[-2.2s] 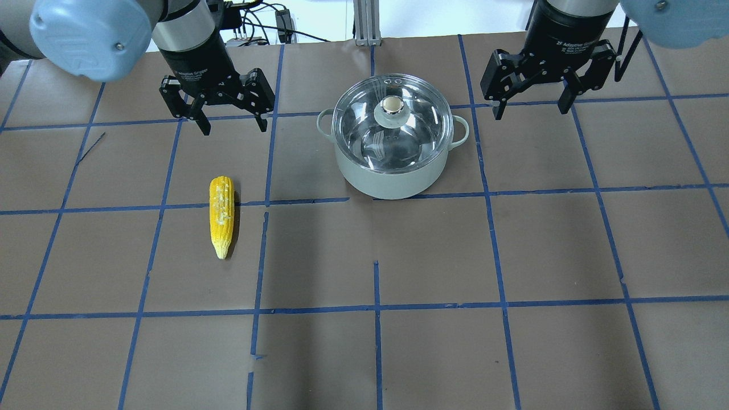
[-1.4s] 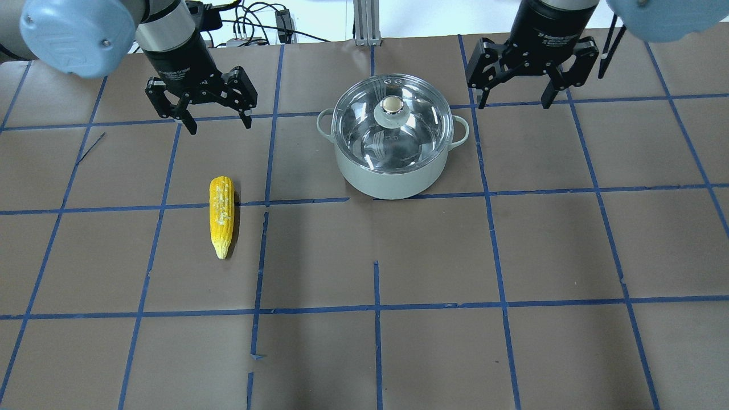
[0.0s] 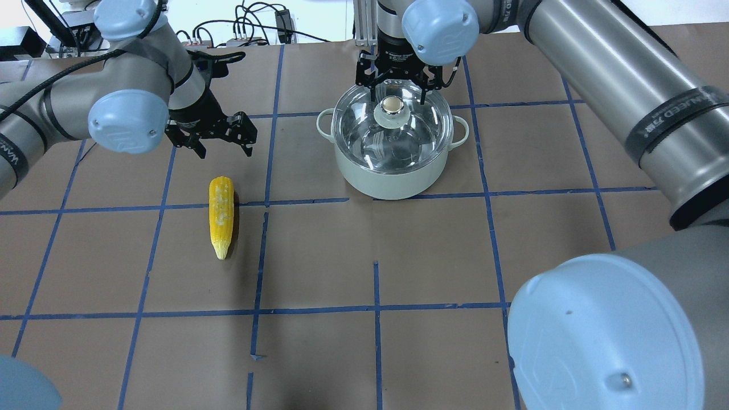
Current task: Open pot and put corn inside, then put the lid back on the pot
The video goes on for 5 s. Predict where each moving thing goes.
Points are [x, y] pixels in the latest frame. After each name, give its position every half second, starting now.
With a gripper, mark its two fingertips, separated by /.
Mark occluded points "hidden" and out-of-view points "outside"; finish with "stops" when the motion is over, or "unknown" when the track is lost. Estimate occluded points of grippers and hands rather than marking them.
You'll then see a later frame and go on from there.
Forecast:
yellow corn cob: [222, 216] [222, 216] [222, 216] [222, 215] [221, 212] [225, 197] [261, 146] [335, 114] [380, 116] [386, 122] [387, 127]
glass pot lid with knob: [392, 122] [392, 121] [393, 119] [410, 111] [477, 85] [535, 71] [558, 81] stops
robot's left gripper: [197, 162]/[238, 160] [203, 180]/[242, 178] [203, 194]/[241, 193] [205, 196]/[239, 194] [216, 194]/[230, 192] [217, 177]/[227, 176] [245, 125]/[257, 123] [330, 84]/[340, 81] [373, 95]/[382, 94] [378, 101]/[387, 100] [379, 96]/[392, 95]
robot's right gripper: [376, 102]/[420, 105] [376, 106]/[417, 110] [383, 111]/[409, 113] [388, 86]/[413, 88] [449, 58]/[475, 57] [531, 52]/[557, 49] [552, 66]/[577, 64] stops

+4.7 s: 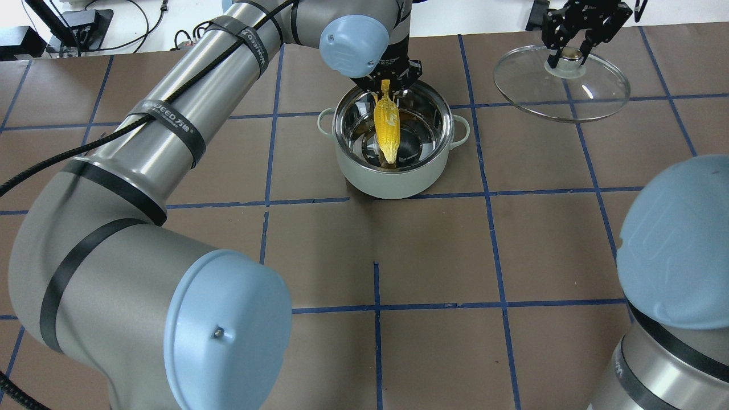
glass pot lid with knob: [562, 82] [562, 82] [559, 82] [524, 82] [484, 85] [414, 101] [389, 109] [391, 113] [392, 118] stops
robot's left gripper: [379, 101]/[388, 100] [375, 95]/[395, 94] [358, 90]/[400, 88] [305, 78]/[349, 77] [231, 114]/[279, 112] [206, 125]/[255, 121] [199, 126]/[248, 121] stops
robot's right gripper: [554, 67]/[578, 64] [554, 66]/[579, 63] [553, 65]/[578, 63] [533, 60]/[559, 57] [468, 67]/[495, 66] [401, 83]/[427, 85] [379, 91]/[404, 93] [383, 97]/[407, 99] [383, 98]/[408, 100] [385, 109]/[408, 111] [385, 108]/[409, 110]

